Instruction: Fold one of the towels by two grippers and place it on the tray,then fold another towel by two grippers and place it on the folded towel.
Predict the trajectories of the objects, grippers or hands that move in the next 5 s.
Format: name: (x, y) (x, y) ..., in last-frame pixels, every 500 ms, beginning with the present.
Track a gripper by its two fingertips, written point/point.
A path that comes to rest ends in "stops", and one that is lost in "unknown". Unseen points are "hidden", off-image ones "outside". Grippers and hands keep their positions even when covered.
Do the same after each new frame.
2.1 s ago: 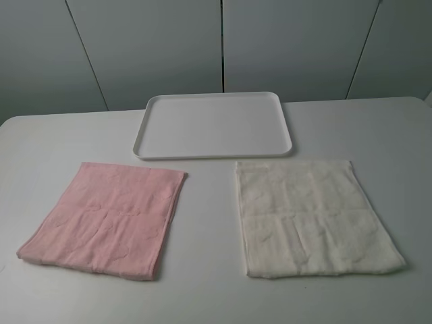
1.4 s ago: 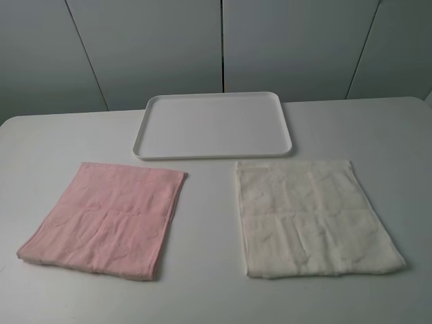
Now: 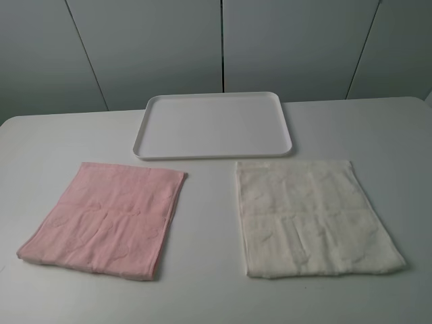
left gripper: outside outside (47, 100)/(53, 87) (92, 131)/(100, 121) (131, 158)/(139, 152) (138, 162)/(146, 157) (154, 181)/(163, 176) (164, 221)/(185, 219) (178, 240)/(197, 235) (180, 237)/(198, 231) (180, 236)/(198, 231)
right gripper: outside outside outside outside (401, 161)/(414, 168) (398, 166)/(406, 207) (400, 202)/(417, 259) (403, 229)/(431, 291) (411, 249)/(426, 301) (407, 253)/(423, 302) (408, 262)/(430, 309)

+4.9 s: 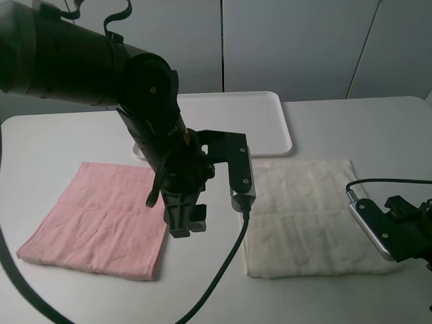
left gripper: (180, 236)/(198, 231) (180, 236)/(198, 231) (180, 236)/(198, 231) (191, 252)/(209, 242) (232, 287)/(250, 270) (264, 312)/(277, 292) (278, 323)/(286, 307) (282, 323)/(289, 312) (283, 323)/(290, 311) (283, 321)/(270, 284) (279, 309)/(271, 272)
right gripper: (409, 263)/(431, 310) (401, 262)/(422, 306) (400, 262)/(422, 304) (399, 260)/(421, 300) (397, 258)/(419, 298) (396, 256)/(417, 297) (396, 256)/(417, 297) (396, 256)/(417, 296) (396, 256)/(416, 296) (395, 254)/(415, 295) (391, 253)/(401, 272)

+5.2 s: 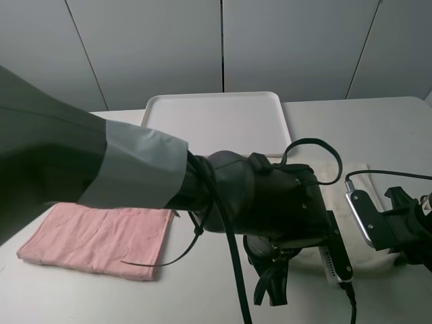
cream towel: (323, 218) (324, 215) (323, 204) (321, 192) (320, 186) (318, 181) (317, 183) (318, 186) stops
left gripper: (278, 304)/(271, 267) (280, 290)/(272, 257) (282, 254)/(273, 228) (284, 223)/(274, 199) (288, 201)/(276, 183) (280, 188)/(270, 170) (256, 182)/(264, 174) (230, 176)/(259, 179) (218, 174)/(255, 183) (221, 176)/(253, 184) (221, 178)/(254, 187)
right gripper: (390, 252)/(396, 263) (390, 249)/(393, 260) (385, 231)/(391, 252) (376, 202)/(384, 232) (371, 181)/(368, 203) (360, 175)/(358, 187) (362, 173)/(382, 181) (366, 173)/(411, 176) (368, 175)/(425, 177) (367, 180)/(424, 182) (369, 183)/(425, 184)

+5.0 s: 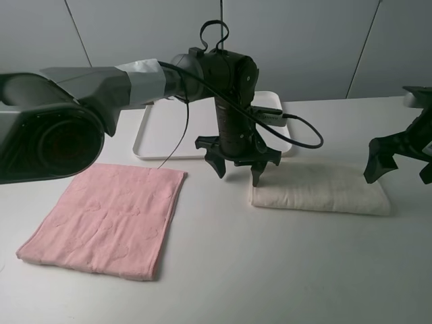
cream towel: (318, 188) (318, 188) (318, 188) (318, 188) (318, 187) (318, 187) (318, 184) (318, 180) (305, 180) (292, 180) (282, 180)
right gripper: (369, 183)/(425, 184) (364, 192)/(419, 193) (364, 199)/(417, 198) (363, 201)/(414, 201) (363, 200)/(399, 202) (366, 200)/(383, 199) (367, 193)/(378, 189) (367, 179)/(378, 174) (338, 172)/(346, 171) (309, 165)/(313, 168) (288, 162)/(290, 168)

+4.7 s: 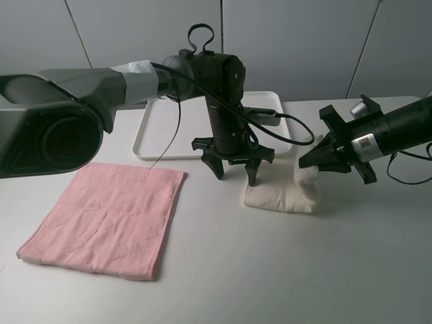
cream towel: (287, 180) (280, 180) (276, 179) (277, 180) (277, 180) (276, 181) (275, 182) (274, 182) (274, 182) (274, 176) (269, 125)
left gripper: (220, 179)/(252, 186) (219, 178)/(250, 185) (220, 179)/(252, 183) (227, 177)/(258, 176) (211, 138)/(242, 135) (206, 115)/(238, 112) (202, 97)/(234, 93) (202, 97)/(233, 93) (202, 97)/(233, 93) (198, 91)/(229, 90) (140, 92)/(166, 94)
right gripper: (299, 162)/(302, 167) (281, 162)/(283, 168) (273, 161)/(275, 167) (275, 164)/(277, 171) (273, 160)/(276, 168) (265, 149)/(276, 164) (260, 143)/(278, 164) (275, 167)/(296, 186) (284, 184)/(308, 198) (285, 177)/(297, 183) (280, 120)/(289, 125)

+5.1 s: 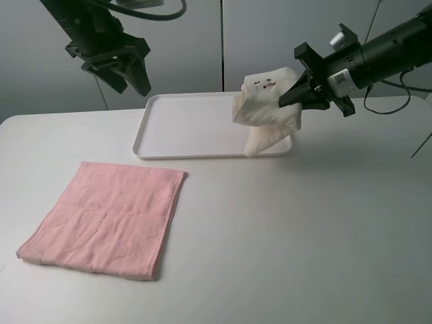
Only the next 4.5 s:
cream towel: (267, 108) (219, 84) (193, 96) (203, 119) (208, 124) (208, 124) (208, 125) (208, 125) hidden hidden
left gripper: (121, 93)/(145, 96) (87, 105)/(113, 106) (67, 113)/(95, 113) (65, 119)/(92, 119) (59, 124)/(87, 124) (58, 151)/(79, 148) (57, 177)/(71, 172) (47, 206)/(55, 200) (25, 237)/(29, 233) (4, 268)/(3, 266)
right gripper: (279, 102)/(287, 107) (231, 77)/(239, 83) (203, 88)/(211, 94) (214, 116)/(222, 120) (209, 79)/(237, 99) (218, 103)/(237, 119) (226, 128)/(237, 140) (215, 171)/(219, 175) (180, 236)/(176, 229) (145, 301)/(133, 284)

